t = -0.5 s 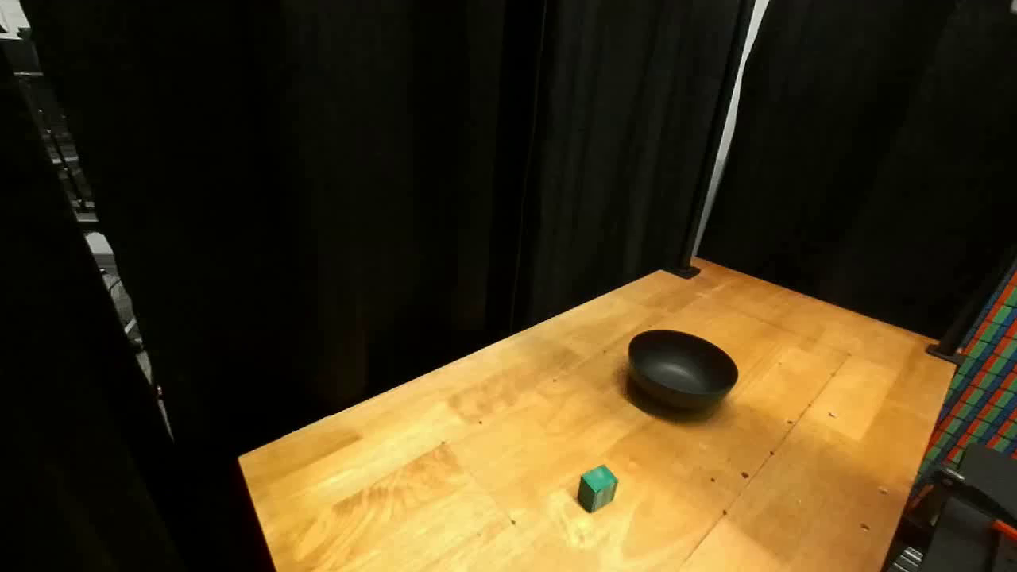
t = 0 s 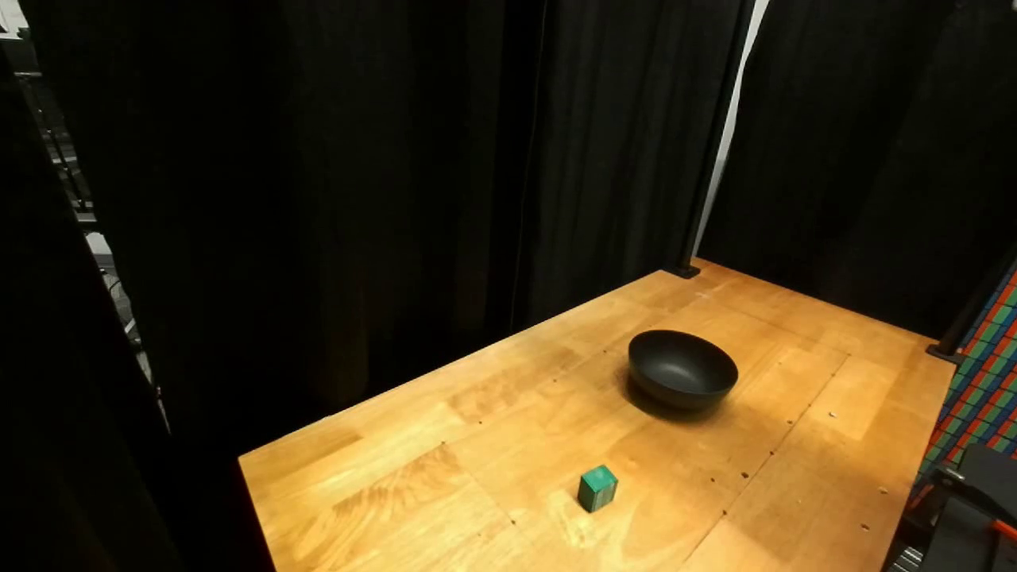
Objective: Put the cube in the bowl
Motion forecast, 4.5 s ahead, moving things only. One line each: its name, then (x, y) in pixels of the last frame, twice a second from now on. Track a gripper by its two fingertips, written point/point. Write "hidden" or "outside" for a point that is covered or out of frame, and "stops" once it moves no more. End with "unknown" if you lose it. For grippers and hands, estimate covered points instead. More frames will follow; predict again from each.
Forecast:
green cube: (597, 488) (597, 488) (597, 488) (597, 488) (597, 488) (597, 488) (603, 457) (647, 373) (679, 359) (679, 391)
gripper: outside (977, 257)/(982, 303) (787, 338)/(778, 396) (661, 400)/(643, 457) (622, 438)/(600, 493) (613, 469)/(593, 512) (608, 473)/(594, 499) (662, 351)/(647, 373) (700, 321)/(682, 346) (721, 284)/(687, 324)

